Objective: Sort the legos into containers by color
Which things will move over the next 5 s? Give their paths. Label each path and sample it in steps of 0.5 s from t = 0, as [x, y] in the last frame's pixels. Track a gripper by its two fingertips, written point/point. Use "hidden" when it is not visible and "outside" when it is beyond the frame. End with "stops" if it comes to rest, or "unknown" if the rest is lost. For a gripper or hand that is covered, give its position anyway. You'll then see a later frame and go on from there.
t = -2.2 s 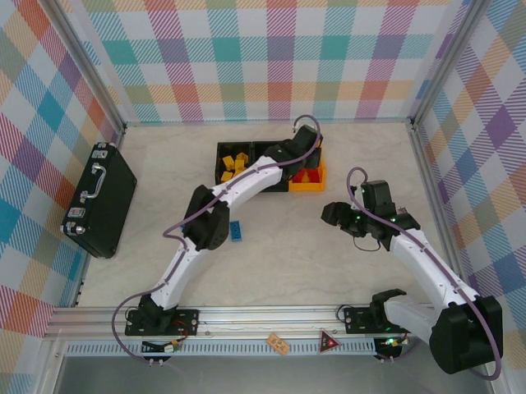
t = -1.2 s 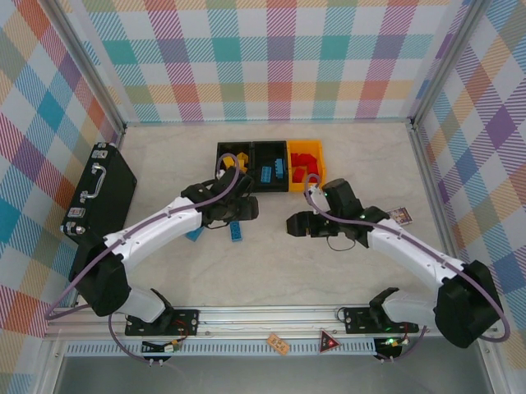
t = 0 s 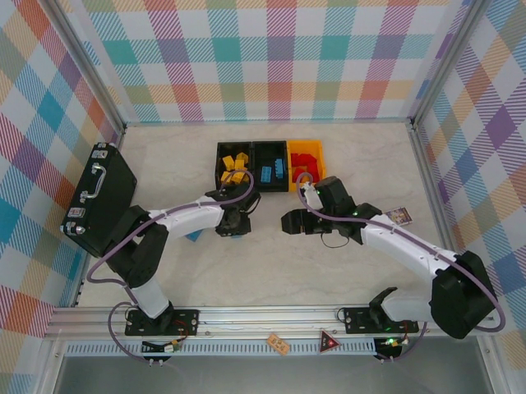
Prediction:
long blue lego brick: [236, 229] hidden [270, 176] stops
robot's left gripper: [232, 229]/[239, 228] [252, 198]/[258, 197] [266, 176]/[273, 175] [268, 169]/[276, 169] [263, 172]/[276, 171] [246, 177]/[262, 175] [218, 194]/[239, 192] [211, 201]/[233, 199] [218, 209]/[230, 208] [219, 210]/[226, 210] [240, 196]/[247, 196]
robot's right gripper: [282, 225]/[295, 224] [293, 216]/[307, 217] [300, 211]/[314, 214] [302, 211]/[316, 214] [302, 211]/[316, 214] [300, 212]/[314, 215] [285, 220]/[299, 220] [271, 223]/[286, 222] [271, 224]/[285, 223] [270, 224]/[285, 223] [280, 215]/[295, 215]

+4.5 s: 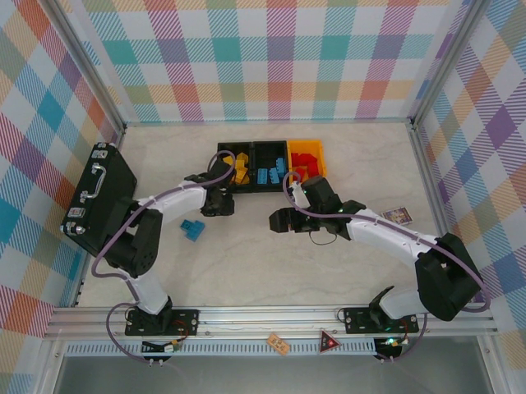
robot's left gripper: [219, 210]/[226, 210] [239, 196]/[247, 196] [262, 170]/[269, 170] [267, 160]/[276, 158] [263, 164]/[276, 163] [255, 163]/[269, 162] [238, 183]/[253, 181] [204, 207]/[223, 203] [170, 233]/[191, 219] [172, 234]/[189, 217] [177, 233]/[185, 226]
robot's right gripper: [270, 224]/[285, 224] [279, 215]/[295, 215] [291, 209]/[307, 211] [295, 207]/[311, 209] [295, 207]/[311, 210] [295, 208]/[311, 211] [293, 210]/[308, 212] [275, 218]/[291, 218] [263, 223]/[279, 223] stops

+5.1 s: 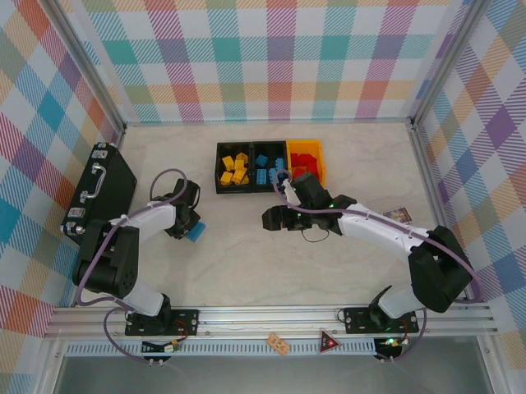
long blue lego brick: [195, 231] [195, 231] [195, 231] [195, 231] hidden hidden [195, 231] [195, 231] [195, 231] [205, 224] [223, 214]
robot's left gripper: [179, 230]/[185, 224] [198, 203]/[205, 199] [241, 179]/[250, 176] [258, 165]/[267, 163] [265, 153]/[275, 152] [264, 154]/[278, 152] [255, 165]/[271, 164] [219, 196]/[241, 198] [188, 217]/[214, 218] [186, 231]/[209, 232] [200, 233]/[207, 233]
robot's right gripper: [264, 223]/[279, 223] [267, 219]/[283, 219] [284, 207]/[300, 208] [290, 206]/[307, 208] [294, 204]/[310, 207] [294, 205]/[311, 208] [292, 208]/[307, 211] [279, 214]/[294, 213] [265, 226]/[278, 222] stops

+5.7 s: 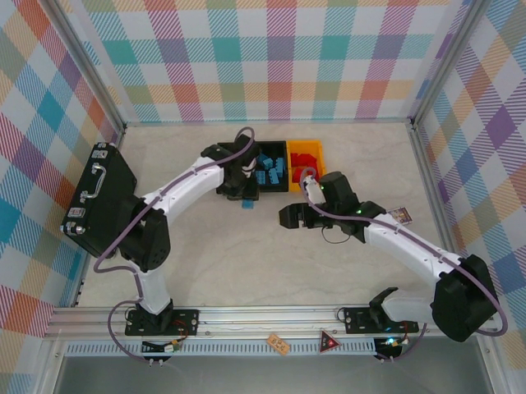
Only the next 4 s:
long blue lego brick: [247, 199] [257, 186] [266, 173] stops
robot's left gripper: [245, 198]/[252, 199] [264, 175]/[272, 175] [264, 171]/[272, 171] [259, 169]/[276, 169] [243, 168]/[268, 168] [189, 180]/[220, 175] [151, 194]/[181, 186] [162, 203]/[190, 199] [160, 196]/[188, 191]
robot's right gripper: [279, 218]/[296, 216] [291, 211]/[309, 212] [294, 211]/[311, 213] [294, 212]/[312, 214] [294, 208]/[317, 210] [311, 186]/[338, 189] [363, 187]/[393, 193] [355, 189]/[383, 192] [351, 187]/[378, 188]

